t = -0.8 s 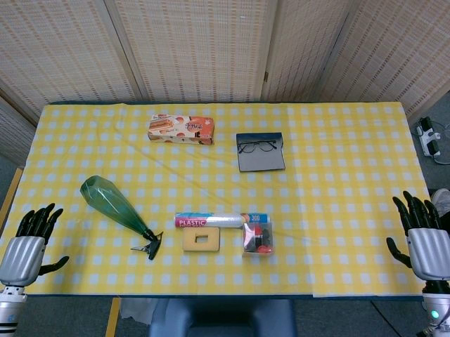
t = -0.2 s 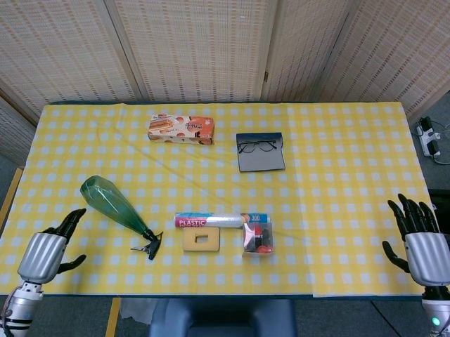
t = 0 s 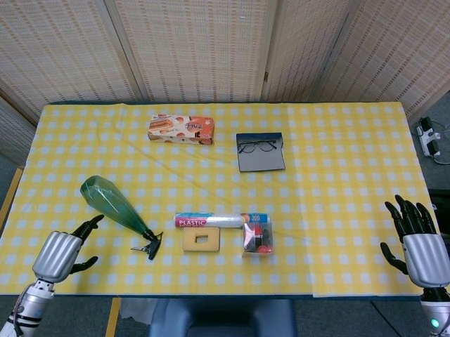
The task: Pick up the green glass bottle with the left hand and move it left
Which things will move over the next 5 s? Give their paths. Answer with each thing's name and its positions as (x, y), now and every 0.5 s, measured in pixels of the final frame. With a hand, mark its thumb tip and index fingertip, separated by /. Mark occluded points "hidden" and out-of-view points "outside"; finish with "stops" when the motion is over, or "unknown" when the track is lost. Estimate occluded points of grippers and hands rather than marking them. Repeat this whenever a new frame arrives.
green spray bottle: (117, 211) (117, 211) (117, 211) (118, 211) (116, 211) (116, 204) (112, 193) (104, 194) (99, 199) (96, 198) (96, 195)
left robot hand: (97, 258)/(103, 216) (115, 253)/(127, 225) (117, 242)/(133, 214) (127, 240)/(141, 216) (136, 236)/(147, 217) (132, 226)/(137, 209) (107, 214)/(111, 195) (91, 208)/(90, 190) (88, 203)/(82, 189) (84, 198)/(78, 185) (84, 192)/(79, 180)
right robot hand: (382, 244)/(386, 202) (385, 242)/(391, 201) (390, 239)/(397, 197) (393, 239)/(401, 198) (396, 240)/(404, 198) (394, 241)/(401, 199) stops

